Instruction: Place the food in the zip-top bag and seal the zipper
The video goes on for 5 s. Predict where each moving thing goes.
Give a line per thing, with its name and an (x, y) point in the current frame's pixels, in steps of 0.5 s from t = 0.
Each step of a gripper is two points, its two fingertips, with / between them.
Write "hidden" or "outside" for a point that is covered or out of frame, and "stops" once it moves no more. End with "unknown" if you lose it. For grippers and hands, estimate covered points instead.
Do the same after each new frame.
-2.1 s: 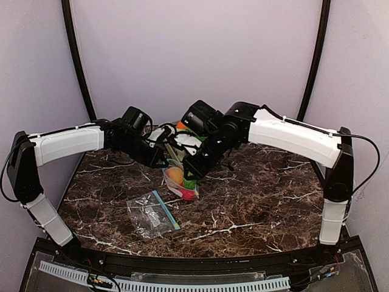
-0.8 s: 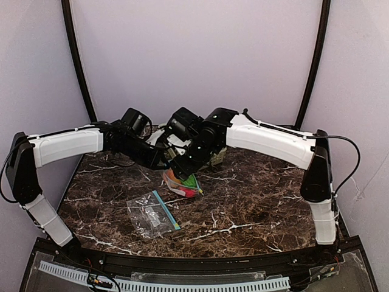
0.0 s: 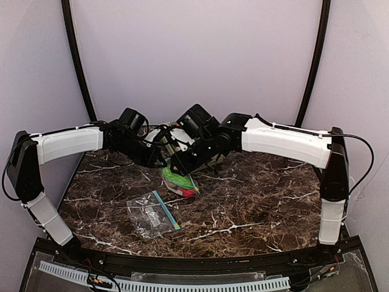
clear zip-top bag with food: (179, 180) (179, 181) (179, 180) (178, 180) (177, 180) (176, 179) (175, 179) (175, 178) (172, 186) (170, 196) (173, 201)
green bumpy gourd: (178, 178) (180, 179) (179, 178) (179, 179) (179, 179) (178, 178) (177, 178) (177, 178) (175, 185) (173, 194) (177, 198)
round orange-tan food: (173, 181) (173, 181) (173, 181) (172, 181) (171, 181) (171, 181) (170, 182) (170, 182) (167, 191) (163, 202) (166, 206)
round red food: (187, 190) (187, 190) (188, 191) (188, 191) (188, 190) (188, 189) (187, 190) (187, 190) (183, 199) (181, 209) (185, 214)
left gripper: (167, 164)/(165, 166) (166, 164)/(165, 166) (166, 165)/(165, 167) (164, 166)/(162, 168) (161, 167)/(160, 169) (161, 167)/(160, 169) (161, 167)/(160, 169) (161, 167)/(159, 169) (157, 169)/(155, 171) (154, 171)/(150, 175) (161, 175)/(154, 182)
right gripper: (172, 170)/(182, 176) (168, 177)/(177, 183) (171, 175)/(180, 181) (170, 175)/(179, 181) (172, 174)/(182, 180) (178, 175)/(188, 180) (185, 180)/(190, 184) (191, 185)/(193, 188) (192, 191)/(193, 193) (192, 197)/(193, 200) (195, 204)/(196, 206)

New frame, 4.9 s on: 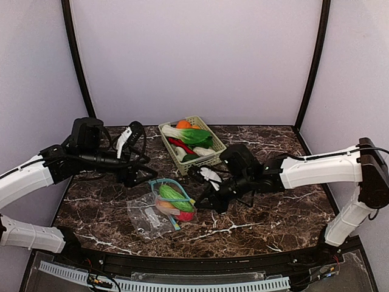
clear zip-top bag with food: (172, 200) (178, 204) (182, 204) (183, 205) (182, 205) (181, 206) (179, 208) (181, 208) (181, 207) (177, 206) (175, 205)
empty clear zip-top bag: (152, 215) (152, 215) (152, 215) (152, 215) (152, 215) (149, 218) (145, 220) (145, 221) (144, 221) (143, 222) (141, 223)
green bumpy gourd: (176, 198) (182, 201) (186, 202) (187, 203) (186, 203) (183, 204) (180, 206) (182, 205) (182, 203) (177, 201) (173, 200)
round orange-tan food: (165, 206) (172, 208) (175, 207) (176, 208) (175, 208) (172, 209) (170, 211) (172, 212) (172, 212) (168, 212) (165, 212)
round red food: (185, 214) (189, 215) (192, 214) (191, 215) (190, 215) (190, 216) (189, 218) (192, 218) (193, 217) (189, 215) (185, 214)
left gripper: (157, 173)/(149, 180) (187, 187)/(185, 197) (196, 191)/(195, 201) (200, 192)/(197, 202) (198, 193)/(196, 203) (197, 197)/(196, 203) (197, 198)/(196, 201) (200, 197)/(199, 199) (200, 195)/(199, 197) (195, 191)/(194, 194) (191, 191)/(190, 193)
right gripper: (194, 204)/(196, 206) (197, 203)/(198, 206) (198, 204)/(199, 206) (198, 204)/(199, 206) (198, 204)/(199, 206) (198, 203)/(199, 206) (199, 202)/(200, 205) (201, 199)/(203, 202) (204, 197)/(205, 200) (208, 196)/(210, 199) (209, 194)/(209, 199)

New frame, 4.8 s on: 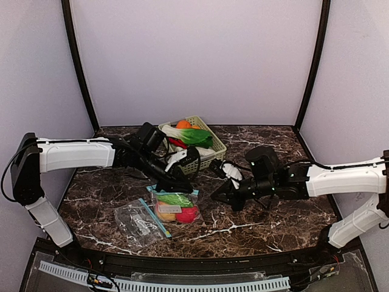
round orange-tan food: (166, 212) (164, 212) (163, 212) (165, 211) (169, 210) (174, 209) (168, 210) (162, 210) (165, 213) stops
round red food: (187, 214) (183, 215) (183, 215) (185, 214) (189, 212) (194, 209) (190, 209) (184, 210) (187, 213) stops
right gripper: (210, 195)/(212, 198) (207, 192)/(205, 200) (201, 191)/(199, 199) (193, 192)/(191, 198) (194, 190)/(194, 194) (198, 187)/(199, 191) (202, 188)/(203, 191) (206, 189)/(205, 193) (201, 189)/(198, 196) (196, 189)/(195, 195) (192, 190)/(192, 194)

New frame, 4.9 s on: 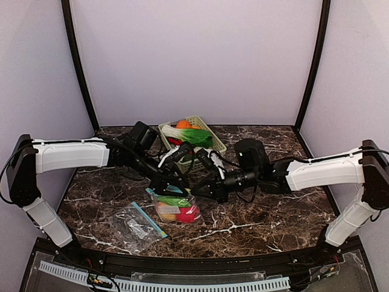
clear zip-top bag with food: (175, 206) (175, 206) (174, 208) (176, 213) (182, 208) (184, 206) (189, 207) (193, 207) (194, 206) (197, 210) (198, 218)
green bumpy gourd: (174, 201) (173, 201) (170, 203) (172, 207) (178, 201) (180, 200) (185, 200) (190, 201) (192, 201) (194, 204) (195, 212)
round orange-tan food: (167, 212) (167, 212) (167, 215) (170, 222) (174, 216) (177, 214) (181, 214) (185, 216) (187, 215) (188, 218) (188, 225)
round red food: (187, 214) (187, 214) (188, 214) (193, 215) (197, 212) (200, 210) (204, 210) (208, 211) (210, 210) (212, 214) (213, 223)
left gripper: (189, 187)/(187, 196) (192, 189)/(188, 195) (192, 192)/(190, 196) (194, 192)/(193, 195) (196, 190)/(194, 193) (195, 190)/(194, 193) (194, 191)/(193, 194) (193, 193)/(191, 195) (193, 193)/(191, 195) (193, 196)/(192, 198) (194, 203)/(193, 205)
right gripper: (191, 190)/(192, 193) (192, 192)/(193, 195) (192, 192)/(193, 195) (195, 192)/(196, 194) (200, 188)/(201, 191) (205, 187)/(205, 190) (211, 187)/(211, 189) (216, 187)/(217, 189) (219, 186)/(220, 188) (218, 183)/(217, 189) (211, 183)/(208, 195)

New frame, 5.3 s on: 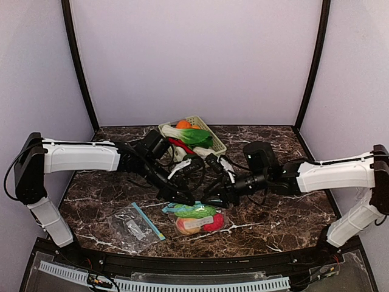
clear zip-top bag with food: (199, 218) (198, 216) (198, 215) (200, 211) (203, 208) (203, 210) (204, 211) (212, 217) stops
green bumpy gourd: (195, 211) (195, 209) (195, 208) (198, 205) (201, 202) (201, 203) (201, 205) (209, 211) stops
round orange-tan food: (188, 225) (189, 223) (189, 221) (191, 218) (194, 214) (194, 216) (194, 218) (203, 224) stops
round red food: (213, 222) (213, 220) (213, 218) (215, 216) (218, 213) (218, 214) (219, 215) (226, 223) stops
left gripper: (194, 203)/(193, 205) (195, 202)/(194, 204) (195, 201)/(194, 203) (196, 197)/(195, 199) (198, 194)/(196, 196) (197, 195)/(196, 197) (197, 196)/(196, 199) (187, 207)/(188, 215) (188, 203)/(189, 210) (188, 204)/(190, 212) (195, 211)/(196, 215)
right gripper: (204, 192)/(203, 202) (202, 195)/(202, 201) (200, 197)/(201, 201) (203, 194)/(204, 197) (206, 192)/(207, 194) (207, 193)/(208, 196) (207, 195)/(208, 197) (216, 202)/(217, 205) stops

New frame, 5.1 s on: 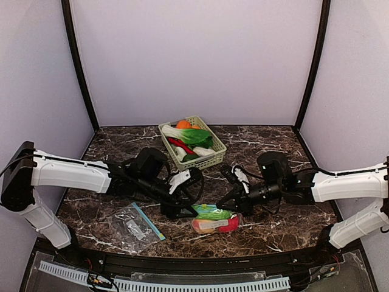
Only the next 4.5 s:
clear zip-top bag with food: (215, 218) (215, 218) (214, 218) (215, 220) (215, 222) (214, 224) (212, 225) stops
green bumpy gourd: (211, 213) (212, 213) (213, 212) (216, 213) (216, 216) (216, 219) (215, 219) (216, 219) stops
round red food: (229, 223) (229, 222) (227, 220) (228, 221) (228, 224) (226, 228) (224, 229) (223, 230) stops
left gripper: (196, 212)/(196, 216) (197, 214)/(196, 217) (198, 214)/(197, 217) (199, 215)/(198, 217) (198, 217)/(197, 220) (197, 220)/(196, 222) (197, 219)/(196, 222) (199, 214)/(198, 219) (200, 205)/(201, 215) (204, 198)/(205, 209)
right gripper: (216, 204)/(218, 207) (216, 205)/(217, 207) (215, 199)/(214, 205) (208, 201)/(209, 210) (204, 205)/(205, 215) (205, 208)/(204, 220) (209, 211)/(207, 223) (210, 211)/(209, 222) stops

